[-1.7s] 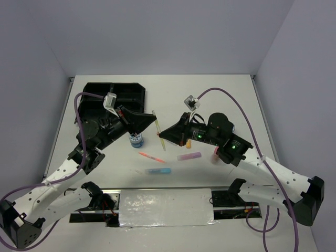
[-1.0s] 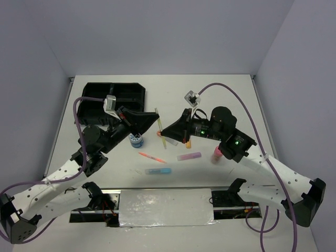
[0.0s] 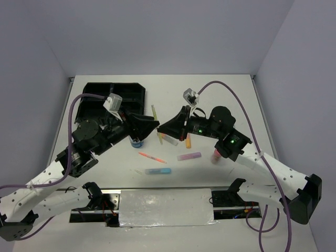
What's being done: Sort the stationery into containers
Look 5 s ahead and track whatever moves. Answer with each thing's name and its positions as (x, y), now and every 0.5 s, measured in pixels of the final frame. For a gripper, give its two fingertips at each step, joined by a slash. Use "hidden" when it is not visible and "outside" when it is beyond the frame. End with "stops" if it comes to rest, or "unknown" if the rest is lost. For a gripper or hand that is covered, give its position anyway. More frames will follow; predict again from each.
robot's left gripper: (153, 118)/(159, 122) (142, 120)/(155, 127) (146, 102)/(160, 110) (153, 106)/(161, 111) (157, 109)/(162, 113) (161, 113)/(161, 113) (162, 110)/(163, 110) (161, 109)/(161, 109) (164, 108)/(164, 108) (158, 110)/(164, 114) (143, 98)/(156, 106)

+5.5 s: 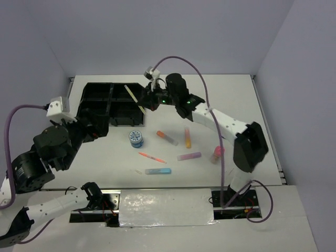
thin yellow pen: (135, 99) (125, 102) (123, 106) (126, 107) (126, 107) (124, 108) (123, 116) stops
robot's left gripper: (89, 119)/(109, 115) (85, 135)/(106, 132) (88, 133)/(109, 131) (89, 133)/(109, 131) (89, 133)/(109, 131) (89, 133)/(110, 131) (89, 133)/(109, 131) (91, 133)/(112, 131) (91, 137)/(112, 133) stops
robot's right gripper: (137, 103)/(137, 103) (127, 101)/(127, 100) (124, 109)/(125, 108) (128, 109)/(129, 108) (128, 110)/(129, 109) (126, 109)/(127, 107) (127, 116)/(132, 111) (136, 100)/(145, 89) (152, 154)/(158, 142) (152, 159)/(158, 149) (153, 157)/(154, 155)

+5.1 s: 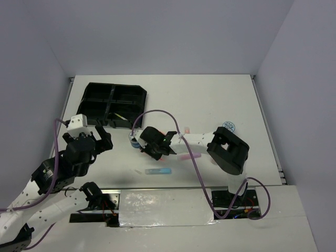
thin orange pen: (152, 157) (155, 153) (164, 134) (172, 141) (175, 147) (175, 149) (175, 151) stops
robot's left gripper: (89, 138)/(110, 133) (89, 140)/(109, 134) (117, 158)/(134, 149) (126, 173)/(140, 162) (128, 178)/(140, 168) (133, 177)/(139, 171) (135, 176)/(139, 172) (127, 173)/(139, 163) (128, 162)/(138, 152) (131, 165)/(141, 156) (134, 163)/(139, 158)
robot's right gripper: (153, 157)/(154, 155) (155, 158)/(155, 156) (165, 136)/(166, 135) (176, 146)/(178, 144) (176, 149)/(177, 148) (176, 152)/(177, 150) (176, 153)/(177, 151) (175, 154)/(176, 152) stops

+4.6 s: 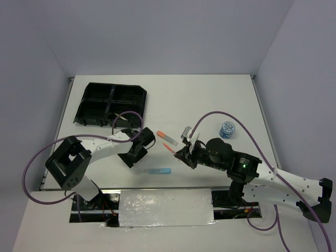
thin orange pen: (174, 153) (174, 153) (174, 154) (158, 165) (152, 162) (147, 159) (148, 158) (149, 157) (149, 156) (150, 154) (153, 151)
small clear pen cap: hidden hidden hidden (134, 130) (137, 131) (139, 132) (141, 133) (142, 134) (142, 134) (143, 135) (145, 134)
robot's left gripper: (131, 165)/(141, 156) (134, 163)/(139, 159) (138, 161)/(138, 161) (136, 132)/(136, 132) (137, 131)/(137, 131) (140, 132)/(140, 132) (141, 133)/(141, 133) (143, 134)/(143, 134) (142, 134)/(143, 134) (143, 135)/(144, 135) (147, 136)/(147, 136)
robot's right gripper: (174, 154)/(175, 153) (174, 155)/(175, 153) (174, 156)/(175, 154) (159, 166)/(160, 165) (146, 161)/(147, 161) (146, 159)/(147, 158) (147, 158)/(148, 157) (148, 156)/(149, 156) (148, 156)/(149, 155) (148, 154)/(150, 153) (149, 152)/(151, 151)

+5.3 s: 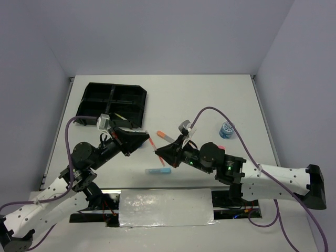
thin orange pen: (156, 150) (154, 148) (152, 146) (148, 145) (145, 148) (148, 152) (146, 152) (146, 152) (147, 152) (150, 150) (142, 128)
small clear pen cap: (148, 133) (145, 132) (144, 130) (146, 129) (149, 135) (146, 141) hidden hidden hidden hidden hidden
robot's left gripper: (149, 135)/(149, 135) (146, 133)/(146, 133) (146, 133)/(146, 133) (145, 130)/(145, 130) (149, 142)/(154, 144) (117, 141)/(134, 137) (126, 152)/(143, 150) (141, 148)/(156, 146) (140, 154)/(152, 152) (150, 151)/(151, 150) (160, 138)/(161, 138)
robot's right gripper: (156, 149)/(157, 148) (152, 147)/(153, 146) (151, 146)/(152, 145) (150, 142)/(150, 141) (144, 129)/(144, 129) (157, 127)/(157, 127) (171, 125)/(180, 121) (186, 134)/(196, 129) (185, 138)/(195, 133) stops

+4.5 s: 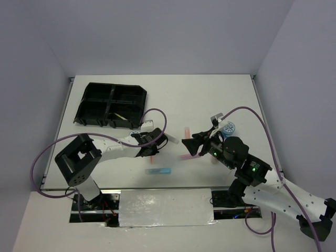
thin orange pen: (151, 150) (141, 126) (132, 103) (122, 102) (123, 110) (125, 117) hidden (125, 117) stops
robot's left gripper: (151, 151)/(152, 150) (161, 134)/(162, 134) (131, 102)/(132, 101) (120, 101)/(121, 100) (118, 113)/(125, 103) (116, 100)/(128, 88) (127, 132)/(144, 131) (127, 139)/(145, 138) (128, 139)/(142, 139) (128, 137)/(145, 138) (129, 134)/(145, 134)
robot's right gripper: (182, 139)/(192, 134) (184, 138)/(194, 133) (188, 138)/(198, 133) (185, 140)/(196, 134) (180, 142)/(190, 136) (178, 144)/(191, 136) (181, 147)/(194, 138) (182, 153)/(194, 144) (181, 155)/(193, 146) (181, 157)/(192, 147) (179, 159)/(191, 148)

